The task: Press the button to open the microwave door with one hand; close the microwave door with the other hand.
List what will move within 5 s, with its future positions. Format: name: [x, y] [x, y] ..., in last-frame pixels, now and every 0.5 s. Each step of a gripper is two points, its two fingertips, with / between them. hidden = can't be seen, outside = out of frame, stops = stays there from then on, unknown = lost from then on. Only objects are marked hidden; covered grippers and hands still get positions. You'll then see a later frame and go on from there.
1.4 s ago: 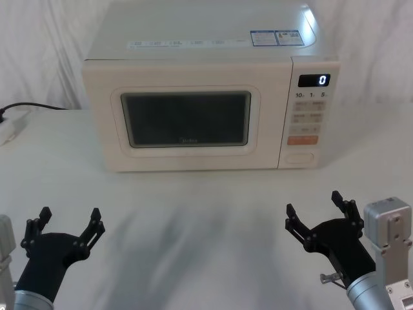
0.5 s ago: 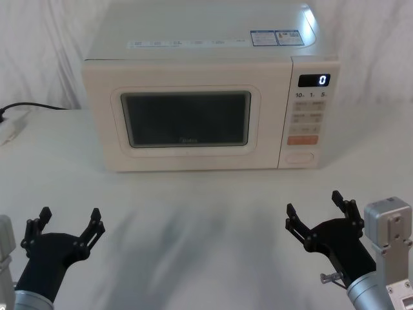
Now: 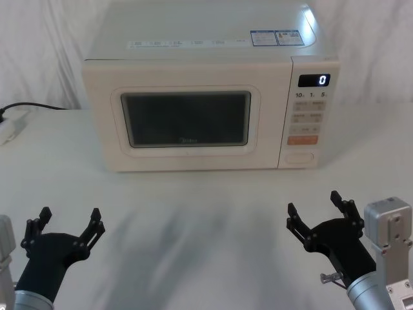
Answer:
robot's right gripper: [289, 200]/[331, 190] [298, 197]/[322, 192] [308, 197]/[314, 196] [312, 197]/[313, 196] [308, 187]/[309, 187] [299, 177]/[300, 176] [298, 166]/[299, 165] [298, 162]/[299, 162] [297, 158]/[298, 157] [297, 156]/[299, 155] [300, 151]/[301, 151]

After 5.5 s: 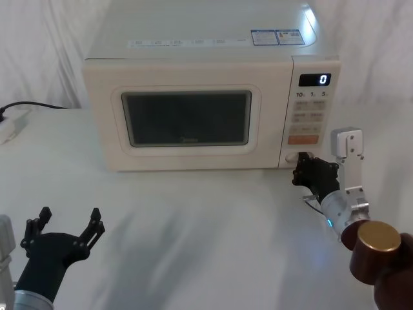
microwave door with dark window: [189, 114] [189, 114] [174, 146] [150, 175] [129, 185] stops
robot's left gripper: [46, 208]/[92, 208] [46, 208]/[92, 208] [46, 208]/[92, 208] [46, 208]/[92, 208] [46, 208]/[92, 208] [46, 208]/[92, 208] [46, 208]/[92, 208] [46, 208]/[92, 208] [46, 208]/[92, 208] [53, 207]/[85, 207] [64, 209]/[73, 209]
robot's right gripper: [300, 150]/[301, 150] [298, 149]/[299, 148] [298, 147]/[299, 147] [301, 149]/[302, 149] [305, 154]/[306, 154] [305, 164]/[306, 164] [309, 171]/[310, 170] [311, 182]/[312, 182] stops

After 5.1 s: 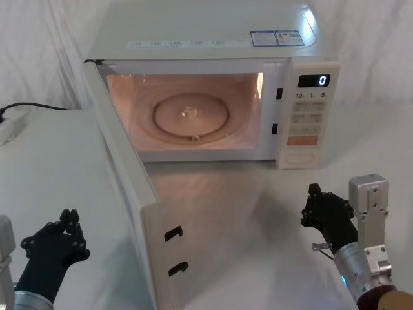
microwave door with dark window: [129, 185] [129, 185] [129, 185] [129, 185] [136, 183] [154, 171] [172, 158] [182, 145] [186, 132] [189, 123] [190, 118]
robot's left gripper: [65, 209]/[71, 209] [65, 207]/[67, 207] [73, 175]/[75, 175] [85, 149]/[87, 149] [107, 142]/[108, 143] [132, 132]/[133, 132] [156, 121]/[157, 121] [171, 107]/[173, 108] [181, 97]/[182, 97] [189, 89]/[191, 89] [192, 82]/[193, 82]

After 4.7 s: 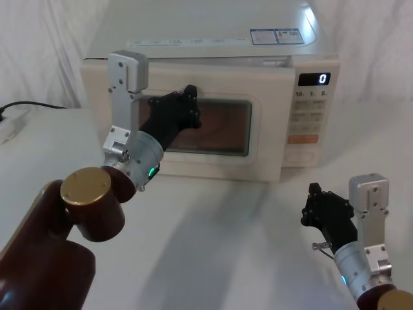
robot's left gripper: [191, 86]/[192, 86] [191, 79]/[192, 79] [192, 78]/[194, 79] [197, 78]/[198, 79] [199, 77]/[200, 77] [202, 80]/[203, 80] [178, 105]/[179, 105] [142, 140]/[143, 140] [118, 167]/[119, 167] [103, 178]/[104, 178] [103, 181]/[104, 181]

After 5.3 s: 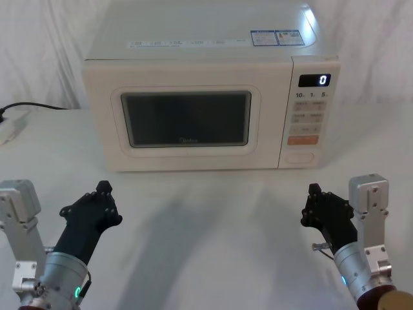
robot's left gripper: [103, 181]/[104, 181] [101, 180]/[107, 180] [93, 179]/[117, 177] [85, 180]/[125, 177] stops
robot's right gripper: [311, 182]/[312, 182] [311, 182]/[312, 182] [311, 182]/[312, 182] [308, 181]/[314, 181] [299, 181]/[322, 178] [291, 183]/[330, 177] stops

